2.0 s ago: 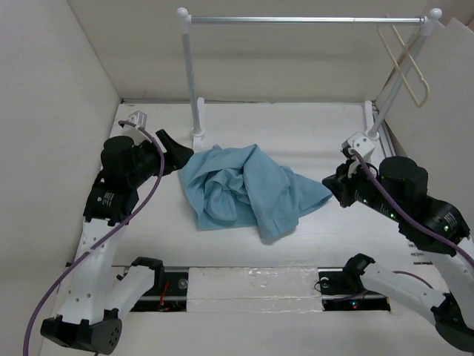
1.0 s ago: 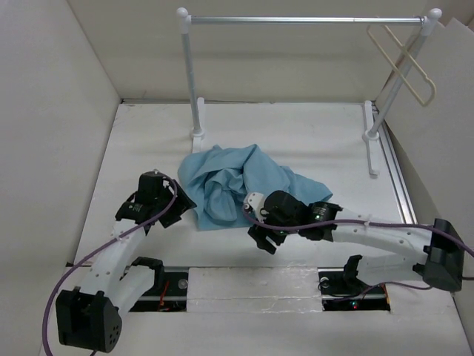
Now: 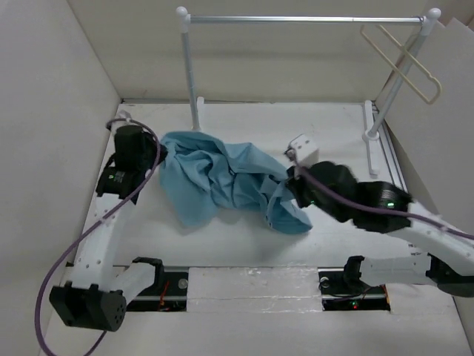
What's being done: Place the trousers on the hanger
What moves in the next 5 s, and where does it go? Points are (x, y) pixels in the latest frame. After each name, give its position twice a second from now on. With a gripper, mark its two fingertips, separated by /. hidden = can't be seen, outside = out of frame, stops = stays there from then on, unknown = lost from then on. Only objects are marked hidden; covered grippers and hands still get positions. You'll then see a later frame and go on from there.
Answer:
light blue trousers: (230, 180) (272, 202) (247, 210) (248, 210) (248, 210) (248, 210) (256, 207) stops
robot's left gripper: (163, 149)/(164, 147) (101, 126)/(103, 124) (151, 140)/(176, 130) (150, 186)/(168, 176) (164, 183)/(187, 175) (167, 180)/(189, 173) (183, 178)/(206, 178) (184, 186)/(205, 186) (199, 187)/(207, 187) (199, 193)/(203, 193) (175, 169)/(177, 168)
robot's right gripper: (289, 181)/(289, 181) (378, 141)/(378, 141) (346, 153)/(361, 149) (319, 196)/(322, 195) (319, 185)/(339, 185) (319, 158)/(338, 158) (341, 161)/(341, 161) (329, 157)/(345, 158) (290, 181)/(305, 176) (293, 181)/(308, 176) (293, 194)/(308, 188)

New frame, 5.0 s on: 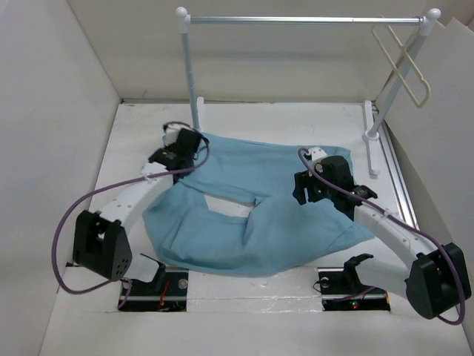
light blue trousers: (258, 206) (253, 202) (246, 200) (246, 200) (244, 195) (240, 200) (234, 203) (233, 203) (245, 199) (258, 198) (260, 199)
robot's left gripper: (175, 169)/(177, 168) (121, 144)/(143, 132) (161, 205)/(178, 196) (162, 202)/(164, 201) (129, 187)/(130, 186) (102, 215)/(104, 210) (150, 170)/(169, 154) (181, 186)/(202, 178) (178, 186)/(200, 178) (159, 188)/(182, 175) (168, 203)/(169, 201)
robot's right gripper: (293, 194)/(308, 188) (284, 207)/(290, 202) (272, 212)/(278, 204) (274, 210)/(282, 201) (283, 210)/(295, 200) (307, 195)/(323, 188) (341, 185)/(360, 190) (342, 179)/(352, 182) (363, 173)/(363, 173) (386, 162)/(400, 171) (281, 188)/(281, 188)

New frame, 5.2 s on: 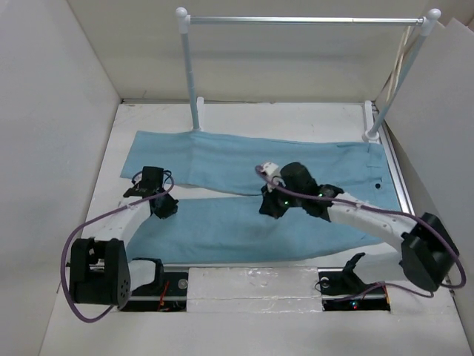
light blue trousers: (260, 199) (260, 194) (260, 192) (259, 191) (259, 191) (260, 191) (264, 190) (267, 190) (267, 190) (267, 190) (267, 175)
robot's left gripper: (174, 211)/(175, 210) (179, 199)/(180, 198) (158, 190)/(168, 181) (118, 226)/(120, 211) (123, 236)/(124, 221) (118, 218)/(119, 216) (128, 180)/(129, 178) (158, 183)/(159, 182) (161, 184)/(162, 183) (142, 183)/(144, 182) (131, 168)/(133, 166)
robot's right gripper: (260, 211)/(260, 211) (231, 225)/(231, 225) (228, 214)/(235, 207) (251, 226)/(252, 224) (266, 217)/(268, 213) (279, 208)/(281, 205) (321, 199)/(324, 198) (394, 225)/(398, 229) (393, 232)/(399, 242) (387, 234)/(387, 234) (404, 201)/(404, 201)

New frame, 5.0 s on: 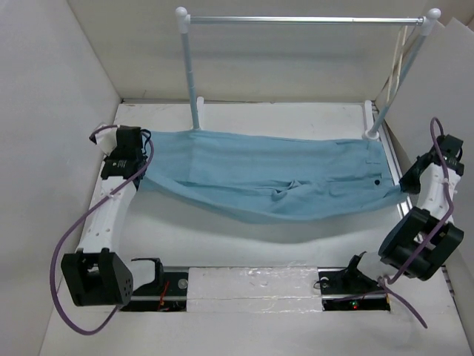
light blue trousers: (267, 174) (267, 166) (267, 162) (267, 162) (266, 162) (263, 165) (258, 174) (255, 180) (251, 186) (247, 190) (242, 189)
robot's left gripper: (130, 163)/(131, 162) (131, 135)/(132, 134) (131, 140)/(151, 128) (145, 189)/(161, 173) (149, 187)/(163, 172) (150, 173)/(151, 172) (136, 193)/(137, 192) (116, 190)/(132, 171) (137, 184)/(141, 180) (145, 178)/(158, 161) (217, 163)/(221, 161)
robot's right gripper: (406, 191)/(406, 191) (396, 137)/(396, 137) (379, 144)/(388, 152) (350, 164)/(356, 168) (343, 181)/(351, 191) (353, 173)/(353, 173) (348, 194)/(348, 194) (345, 184)/(357, 191) (339, 180)/(347, 187) (375, 195)/(384, 210) (383, 194)/(387, 205)

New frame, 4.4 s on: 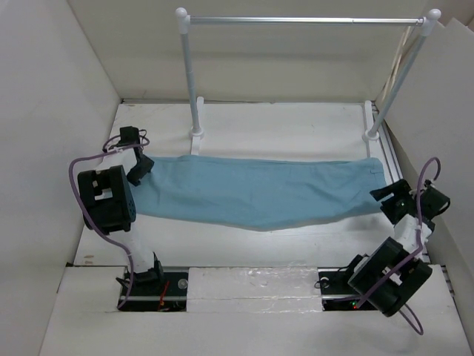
light blue trousers: (248, 190) (243, 189) (237, 188) (232, 188) (230, 187) (238, 188) (230, 191) (214, 197) stops
robot's left gripper: (139, 183)/(149, 171) (199, 160)/(211, 152) (221, 181)/(222, 181) (216, 207)/(217, 207) (252, 218)/(253, 218) (287, 217)/(288, 217) (203, 153)/(205, 152) (115, 143)/(120, 137) (154, 190)/(172, 178) (156, 189)/(168, 179) (154, 170)/(165, 160)
robot's right gripper: (372, 191)/(381, 205) (383, 195)/(389, 211) (365, 190)/(365, 190) (334, 154)/(334, 154) (363, 117)/(363, 117) (352, 110)/(352, 110) (255, 111)/(255, 111) (138, 187)/(150, 173) (232, 192)/(232, 192) (265, 229)/(265, 229) (271, 222)/(276, 217)

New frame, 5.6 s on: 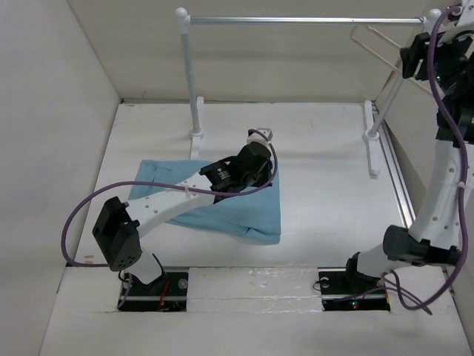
cream plastic hanger: (401, 60) (401, 60) (401, 61) (397, 60) (392, 61) (395, 67) (342, 110) (309, 151) (304, 178) (301, 189) (298, 194)
robot's left gripper: (270, 175)/(272, 176) (265, 193)/(268, 194) (259, 198)/(262, 199) (259, 198)/(262, 199) (260, 196)/(263, 198) (265, 165)/(282, 170) (287, 152)/(305, 155) (300, 158)/(318, 155) (303, 177)/(316, 172) (304, 187)/(310, 186) (296, 204)/(298, 203)
robot's right gripper: (404, 48)/(429, 41) (418, 79)/(447, 78) (413, 78)/(440, 76) (411, 81)/(429, 80) (396, 84)/(396, 84) (405, 76)/(405, 76) (375, 111)/(375, 111) (324, 166)/(324, 166) (313, 184)/(313, 184) (310, 201)/(310, 201) (290, 226)/(308, 214)

